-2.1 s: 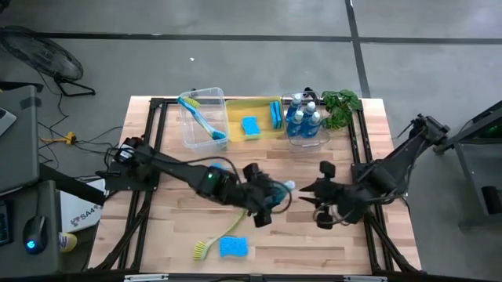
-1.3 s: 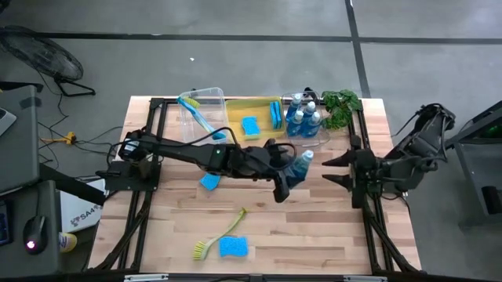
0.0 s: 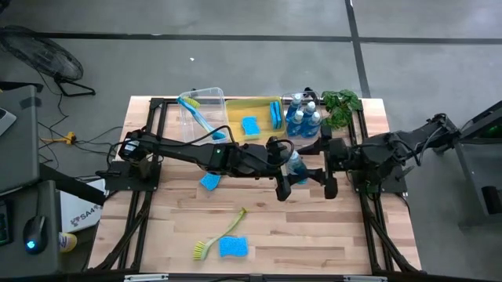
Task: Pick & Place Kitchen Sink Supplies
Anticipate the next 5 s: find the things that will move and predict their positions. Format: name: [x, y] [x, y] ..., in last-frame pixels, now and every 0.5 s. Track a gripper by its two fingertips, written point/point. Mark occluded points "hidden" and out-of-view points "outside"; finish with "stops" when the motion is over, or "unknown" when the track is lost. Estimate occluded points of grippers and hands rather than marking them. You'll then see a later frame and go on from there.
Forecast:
blue dish soap bottle: [296, 167] [302, 196] [312, 231] [312, 236] stops
robot's left gripper: [302, 158]/[307, 175] [301, 158]/[306, 175] [299, 165]/[303, 181] [301, 183]/[304, 199] [302, 198]/[302, 214] [299, 203]/[299, 221] [278, 185]/[278, 197] [252, 184]/[251, 195] [230, 194]/[229, 205] [222, 201]/[221, 213] [222, 200]/[222, 211]
robot's right gripper: [293, 171]/[293, 155] [280, 168]/[280, 167] [309, 146]/[309, 144] [325, 151]/[325, 147] [331, 153]/[331, 150] [333, 166]/[334, 163] [333, 201]/[333, 199] [337, 240]/[340, 228] [324, 254]/[327, 237] [331, 253]/[334, 237] [325, 250]/[330, 235]

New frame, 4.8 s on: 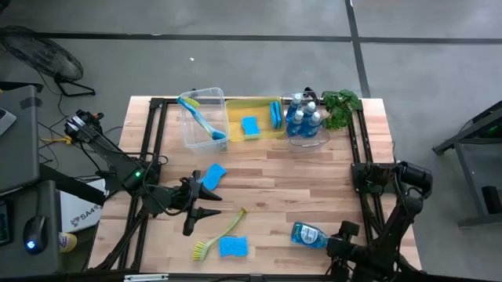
blue dish soap bottle: [312, 236] [312, 236] [310, 236] [308, 236] [305, 234] [299, 232] [295, 229] [294, 228] [294, 222] [297, 192] [309, 159]
robot's right gripper: [327, 252]/[331, 236] [320, 249]/[325, 234] [321, 247]/[325, 236] [322, 247]/[324, 240] [319, 246]/[323, 235] [311, 243]/[314, 231] [305, 241]/[307, 227] [303, 237]/[305, 227] [306, 238]/[308, 228] [302, 207]/[308, 201] [316, 177]/[323, 172]

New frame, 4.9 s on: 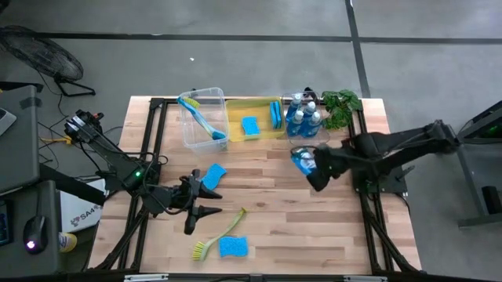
blue dish soap bottle: [308, 163] [311, 146] [315, 139] [319, 133] [319, 129] [315, 127] [309, 130] [305, 133] stops
robot's left gripper: [222, 199]/[222, 210] [222, 192]/[223, 203] [222, 187]/[224, 197] [222, 185]/[224, 195] [222, 185]/[224, 195] [221, 187]/[224, 197] [222, 188]/[223, 199] [221, 192]/[223, 202] stops
robot's right gripper: [313, 181]/[320, 176] [317, 165]/[323, 159] [322, 149]/[325, 139] [330, 128]/[326, 120] [330, 116]/[322, 111] [327, 117]/[318, 114] [318, 120]/[309, 117] [314, 124]/[305, 121] stops

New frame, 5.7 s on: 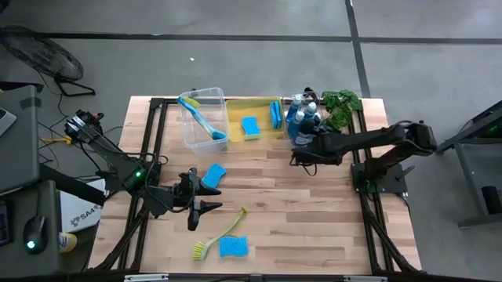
robot's left gripper: [221, 194]/[222, 205] [221, 194]/[223, 204] [221, 187]/[223, 197] [221, 185]/[223, 194] [220, 182]/[223, 191] [222, 192]/[225, 201] [226, 216]/[228, 225] [225, 222]/[228, 231] [223, 224]/[227, 231] [221, 228]/[225, 236] [216, 235]/[220, 243]
robot's right gripper: [327, 120]/[316, 115] [335, 112]/[326, 105] [335, 111]/[336, 101] [329, 109]/[340, 98] [312, 130]/[320, 118] [308, 146]/[313, 133] [308, 150]/[312, 137] [301, 158]/[304, 145] [296, 162]/[300, 149] stops

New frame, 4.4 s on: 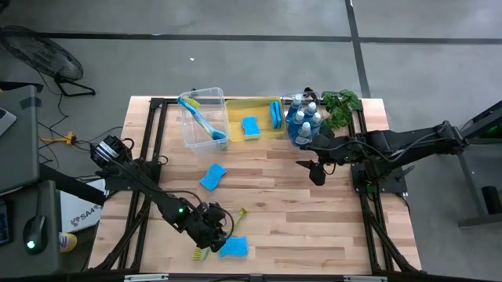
green dish brush: [219, 236] [219, 236] [219, 236] [219, 236] [218, 234] [218, 233] [227, 215] [256, 179] [277, 150] [282, 141] [255, 120]
robot's left gripper: [222, 227]/[226, 235] [218, 232]/[222, 240] [212, 241]/[215, 249] [211, 239]/[215, 247] [211, 239]/[212, 241] [213, 236]/[214, 238] [217, 217]/[218, 220] [246, 181]/[247, 184] [268, 155]/[269, 157] [274, 145]/[275, 147] [243, 117]/[245, 119]
robot's right gripper: [296, 162]/[299, 150] [296, 163]/[299, 150] [297, 164]/[300, 151] [298, 164]/[301, 152] [298, 164]/[302, 152] [299, 168]/[301, 155] [295, 167]/[297, 154] [287, 167]/[287, 153] [285, 160]/[286, 146] [284, 152]/[286, 138] [286, 146]/[290, 132]

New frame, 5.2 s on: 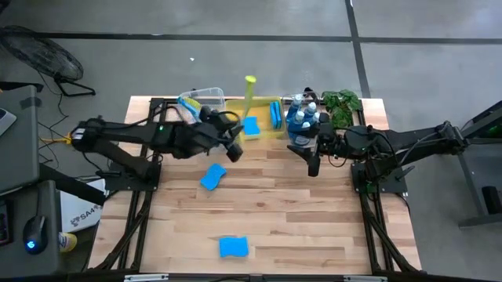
green dish brush: [244, 112] [197, 95] [200, 99] [208, 107] [212, 112] stops
robot's left gripper: [240, 122]/[242, 124] [204, 104]/[205, 104] [204, 105]/[207, 104] [209, 113]/[213, 113] [213, 110]/[219, 110] [223, 95]/[226, 95] [237, 82]/[237, 82] [239, 90]/[239, 90] [232, 115]/[232, 115] [220, 157]/[220, 158] [205, 180]/[210, 186]
robot's right gripper: [286, 146]/[290, 132] [287, 140]/[293, 127] [291, 129]/[299, 117] [291, 129]/[300, 117] [291, 132]/[299, 121] [288, 143]/[294, 131] [288, 146]/[293, 133] [289, 145]/[294, 131] [306, 157]/[307, 143] [308, 171]/[309, 157] [307, 159]/[310, 146]

